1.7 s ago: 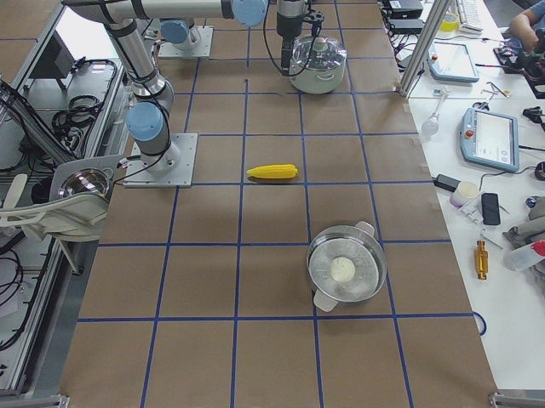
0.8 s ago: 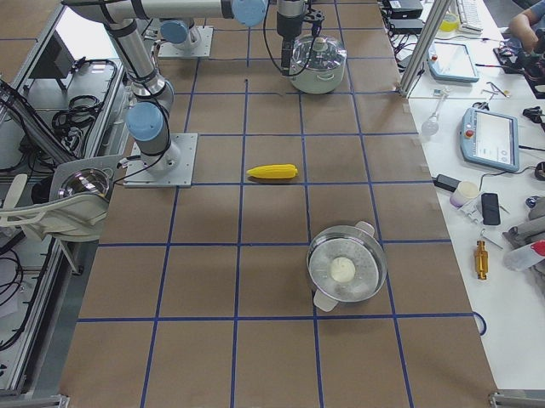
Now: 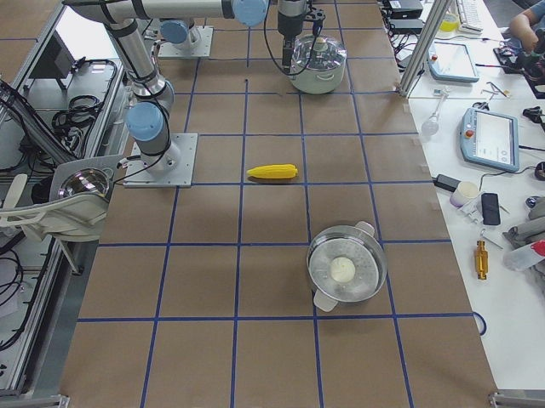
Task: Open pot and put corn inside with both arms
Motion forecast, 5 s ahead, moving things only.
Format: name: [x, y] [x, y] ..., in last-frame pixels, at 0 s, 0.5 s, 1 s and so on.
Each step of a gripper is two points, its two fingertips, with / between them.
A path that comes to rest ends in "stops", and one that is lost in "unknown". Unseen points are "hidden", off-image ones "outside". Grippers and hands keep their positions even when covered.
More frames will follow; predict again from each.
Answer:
left gripper: [286, 74]/[287, 68] [286, 74]/[287, 68] [285, 75]/[286, 69] [286, 74]/[287, 68] [287, 73]/[288, 67] [288, 72]/[289, 66] [289, 88]/[290, 82] [291, 105]/[292, 99] [290, 124]/[292, 117] [280, 153]/[283, 146] [274, 172]/[276, 164]

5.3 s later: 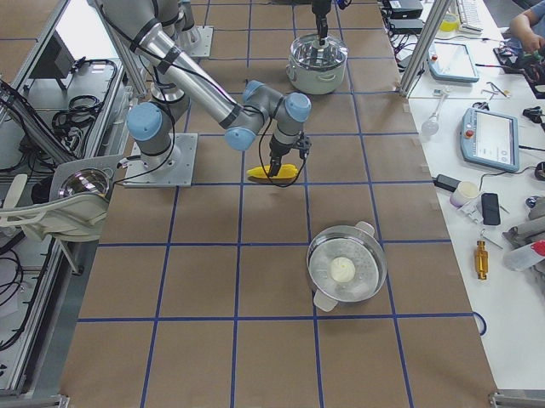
yellow corn cob: [272, 172] [280, 167] [287, 163] [297, 145] [315, 78] [321, 55] [323, 45] [319, 48] [318, 58] [318, 65] [318, 65]
glass pot lid: [318, 50] [314, 33] [309, 15] [304, 4] [297, 13] [296, 19] [296, 25] stops
left gripper: [272, 177]/[275, 169] [279, 172]/[282, 165] [287, 168]/[290, 160] [297, 150]/[299, 143] [315, 83]/[316, 75] [321, 60]/[321, 53] [324, 50]/[322, 43] [321, 52]/[319, 45] [321, 52]/[319, 45] [321, 57]/[320, 49] [316, 70]/[317, 63]

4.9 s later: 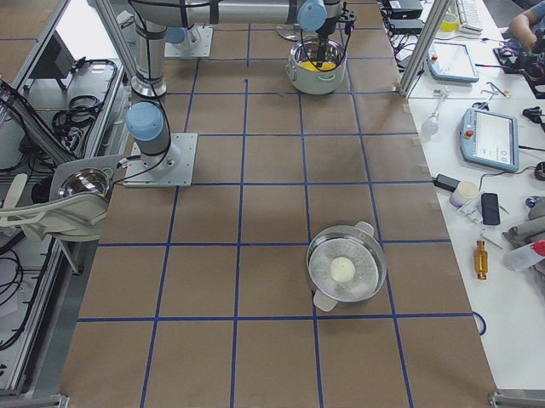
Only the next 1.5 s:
left gripper: [319, 68]/[320, 61] [306, 75]/[307, 68] [293, 82]/[294, 75] [286, 86]/[287, 79]

